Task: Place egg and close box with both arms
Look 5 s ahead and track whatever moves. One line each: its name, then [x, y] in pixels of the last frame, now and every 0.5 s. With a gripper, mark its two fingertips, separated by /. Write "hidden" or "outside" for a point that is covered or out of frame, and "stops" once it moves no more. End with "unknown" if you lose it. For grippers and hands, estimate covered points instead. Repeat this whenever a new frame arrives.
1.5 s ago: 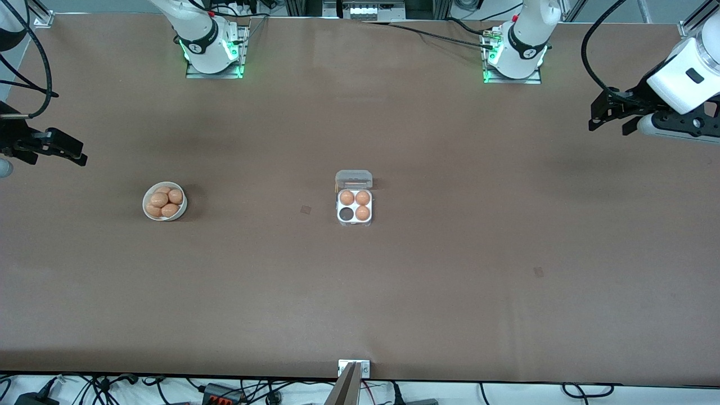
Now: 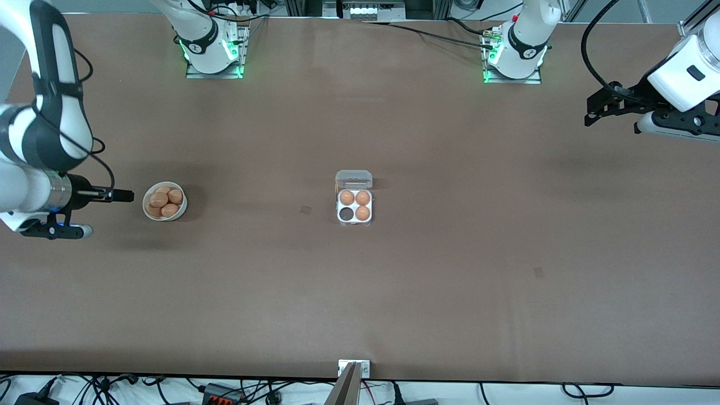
brown egg: [159, 199] [159, 199] [159, 199] [159, 199] [159, 199] [159, 199] [166, 202] [214, 214] [293, 210] [327, 211] [339, 212]
robot's right gripper: [96, 194]/[130, 196] [117, 194]/[148, 196] [135, 196]/[164, 199] [140, 196]/[166, 199] [143, 196]/[167, 198] [151, 196]/[165, 197] [150, 202]/[165, 203] [208, 215]/[224, 213] [284, 209]/[300, 209] [319, 209]/[334, 210] [330, 210]/[344, 213]

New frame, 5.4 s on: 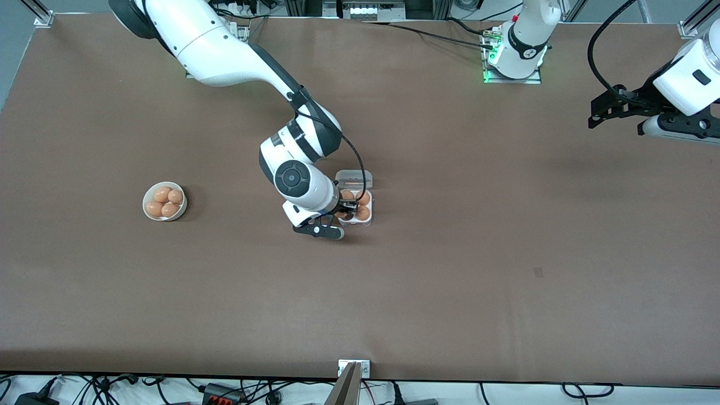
robot's left gripper: [591, 125]/[637, 131] [591, 125]/[637, 131] [592, 125]/[637, 131] [592, 144]/[635, 149] [576, 119]/[601, 123] [554, 106]/[554, 106] [482, 125]/[483, 125] [407, 121]/[407, 121] [369, 140]/[370, 140] [356, 171]/[356, 171] [350, 193]/[350, 193]
robot's right gripper: [334, 209]/[348, 211] [332, 208]/[355, 212] [289, 216]/[323, 219] [183, 212]/[222, 216] [82, 213]/[125, 217] [25, 189]/[72, 195] [19, 180]/[68, 185] [33, 158]/[79, 162] [41, 158]/[86, 162] stops

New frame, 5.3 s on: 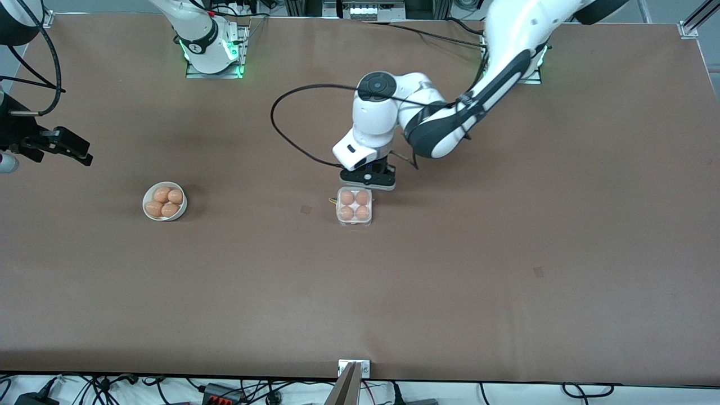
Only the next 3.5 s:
robot's left gripper: [368, 186]/[368, 186] [437, 180]/[440, 181] [467, 174]/[497, 181] [503, 163]/[545, 178] [548, 149]/[588, 165] [581, 130]/[625, 141] [575, 130]/[618, 135] [585, 126]/[631, 129]

